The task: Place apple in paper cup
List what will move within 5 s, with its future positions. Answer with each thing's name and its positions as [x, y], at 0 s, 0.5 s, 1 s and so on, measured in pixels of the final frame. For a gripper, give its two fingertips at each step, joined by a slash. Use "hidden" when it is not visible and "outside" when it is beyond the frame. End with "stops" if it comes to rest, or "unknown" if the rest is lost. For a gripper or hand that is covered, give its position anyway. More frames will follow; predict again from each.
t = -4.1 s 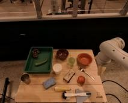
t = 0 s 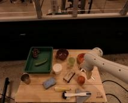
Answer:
red apple: [81, 80] [81, 80] [81, 80] [80, 79] [79, 77] [77, 76] [76, 74] [75, 73] [74, 71] [72, 70] [71, 69]
robot's right gripper: [87, 78]/[80, 66] [86, 78]/[79, 67] [86, 79]/[78, 68] [86, 83]/[77, 72] [83, 83]/[77, 76] [81, 79]/[80, 78] [82, 75]/[81, 75] [83, 74]/[81, 72] [79, 72]/[78, 70] [77, 70]/[76, 69] [73, 68]/[72, 68]

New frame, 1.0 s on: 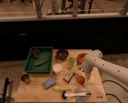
red apple: [81, 80] [80, 79] [79, 77] [77, 76] [76, 74] [75, 73] [74, 71] [72, 70] [71, 69] [70, 67] [69, 66]
robot's right gripper: [86, 79]/[78, 68] [86, 83]/[77, 72] [83, 83]/[77, 76] [81, 79]/[80, 78] [82, 75]/[81, 75] [83, 74]/[81, 72] [79, 72]/[78, 70] [77, 70]/[76, 69] [73, 68]/[72, 68] [70, 67]/[69, 67] [66, 67]/[66, 66]

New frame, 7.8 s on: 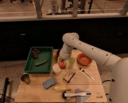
red apple: [62, 65] [62, 64] [61, 63] [58, 63] [57, 63] [57, 65] [57, 68] stops
robot's right gripper: [60, 66]/[59, 66] [59, 65]/[59, 65] [58, 65]/[57, 64] [56, 65]/[54, 64] [59, 67]/[50, 62] [60, 68]/[49, 61] stops

